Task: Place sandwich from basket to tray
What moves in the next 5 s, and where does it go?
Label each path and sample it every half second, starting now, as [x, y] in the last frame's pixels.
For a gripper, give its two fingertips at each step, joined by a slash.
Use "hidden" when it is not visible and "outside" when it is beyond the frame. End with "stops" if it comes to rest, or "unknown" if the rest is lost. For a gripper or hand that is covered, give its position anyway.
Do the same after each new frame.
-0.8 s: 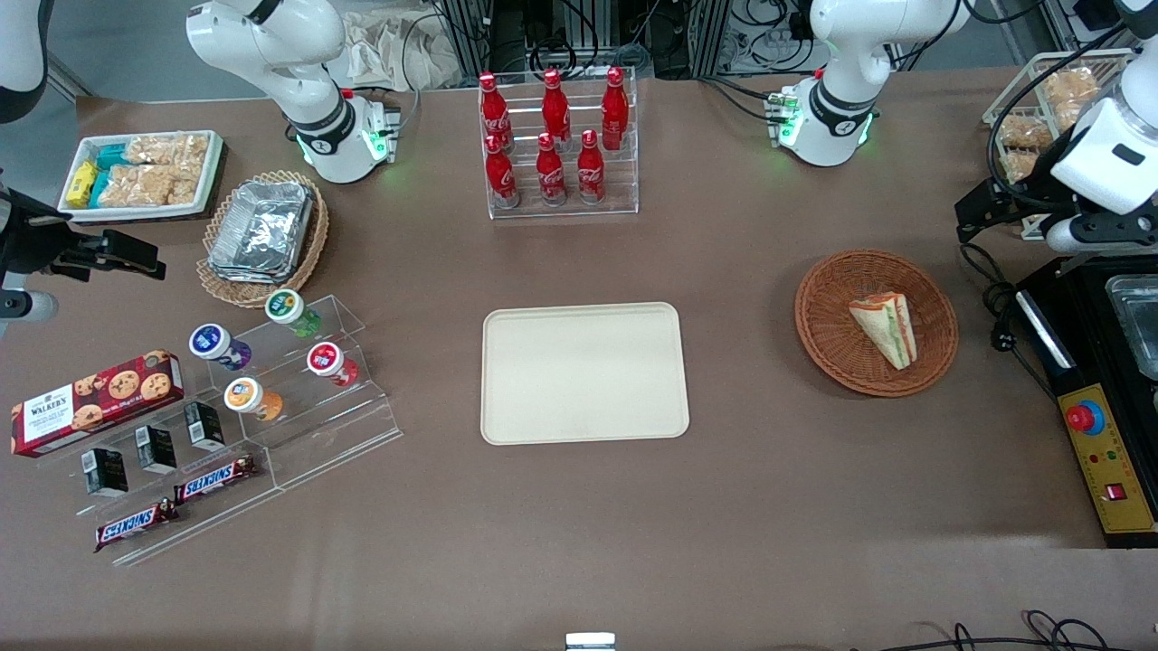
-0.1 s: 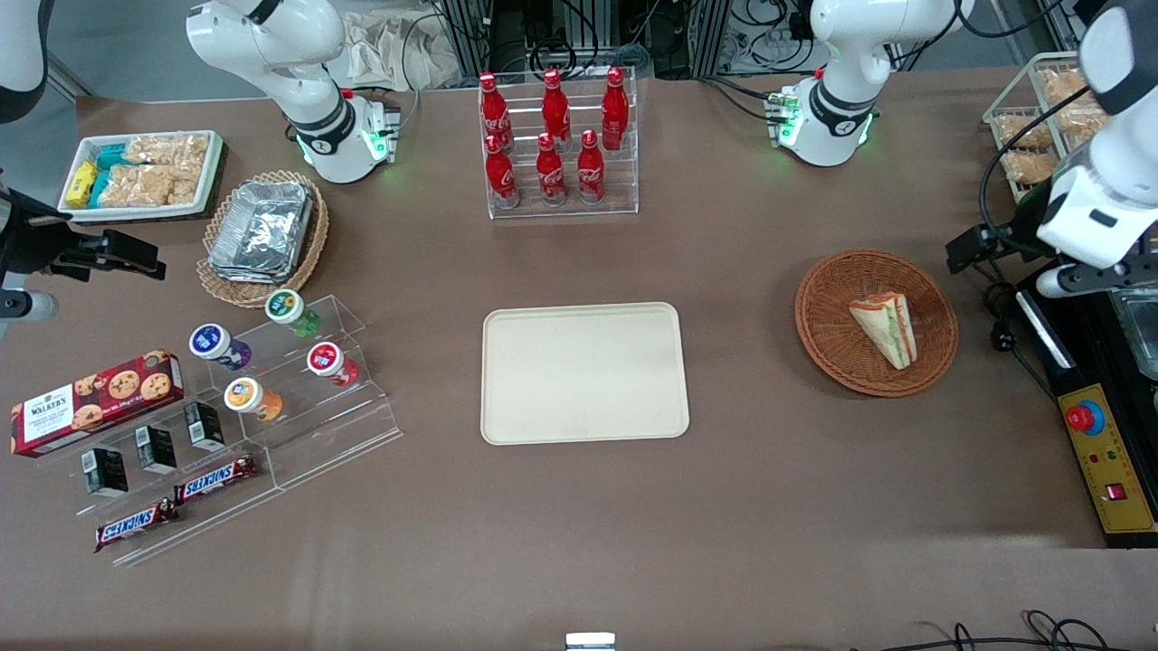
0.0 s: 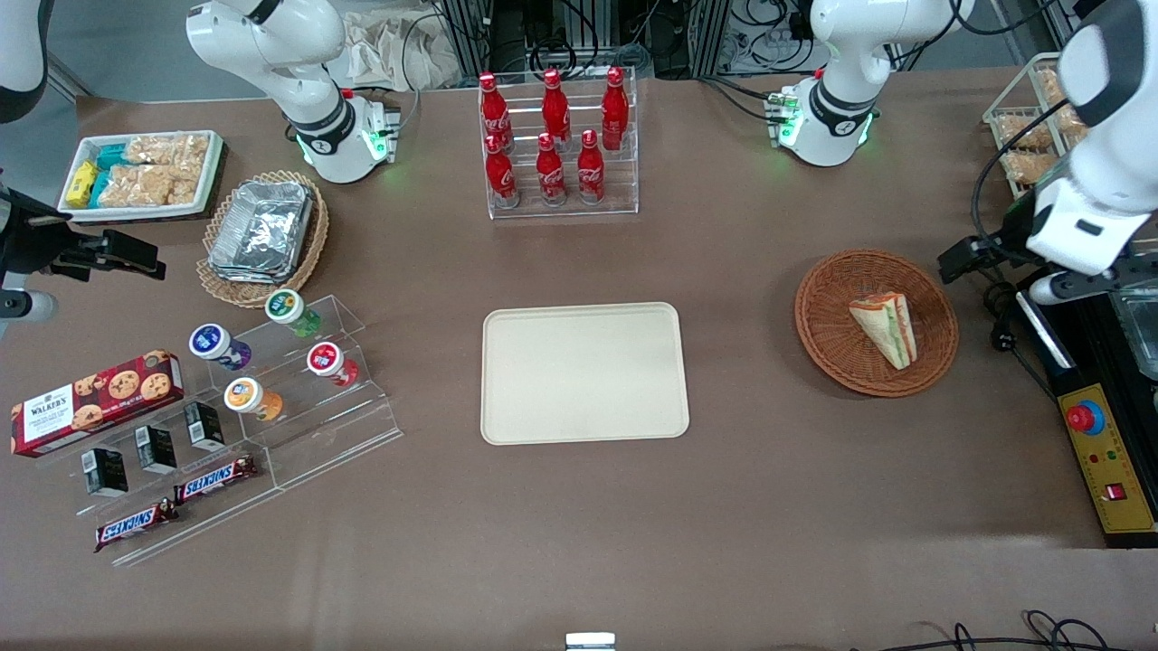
wrapped triangular sandwich: [885, 329] [885, 329] [885, 329] [885, 329] [889, 334] [871, 316] [848, 295] [730, 336] [665, 373] [657, 376] [655, 374]
gripper: [943, 280]/[1004, 265] [898, 305]/[938, 276] [874, 323]/[907, 291] [872, 329]/[903, 298] [877, 328]/[890, 314] [929, 297]/[941, 289] [879, 255]/[895, 249] [723, 304]/[738, 300] [648, 354]/[660, 352] [645, 360]/[658, 357] [629, 367]/[671, 352]

